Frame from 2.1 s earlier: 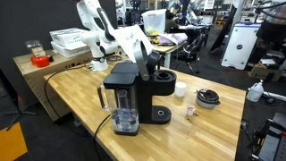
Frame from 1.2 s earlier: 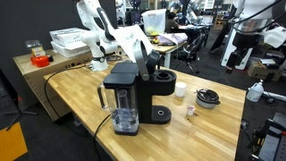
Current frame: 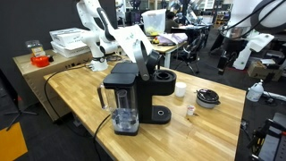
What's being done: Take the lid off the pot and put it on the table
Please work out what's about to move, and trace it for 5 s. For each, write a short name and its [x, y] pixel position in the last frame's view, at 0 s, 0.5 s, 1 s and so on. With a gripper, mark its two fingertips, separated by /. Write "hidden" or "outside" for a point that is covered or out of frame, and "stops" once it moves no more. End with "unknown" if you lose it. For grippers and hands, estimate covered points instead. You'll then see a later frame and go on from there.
gripper: [229, 67]/[221, 74] [224, 72]/[216, 78] [222, 74]/[214, 79] [221, 73]/[214, 79] [218, 79]/[211, 84] [212, 82]/[206, 87] [212, 82]/[206, 87] [214, 85]/[207, 90] [213, 89]/[206, 94] stops

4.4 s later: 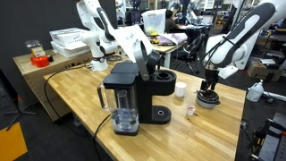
round black pot lid: [208, 95] [208, 95] [208, 95] [208, 95] [208, 95] [208, 95] [207, 91] [209, 95] [215, 103] [218, 115] [212, 121]
gripper: [212, 89]/[205, 95] [212, 90]/[205, 95] [211, 90]/[204, 94] [208, 91]/[205, 93] [208, 91]/[206, 92] [208, 90]/[206, 92] [207, 86]/[205, 88] [208, 88]/[205, 90] [215, 98]/[213, 101] [219, 109]/[218, 112] [208, 116]/[206, 119]

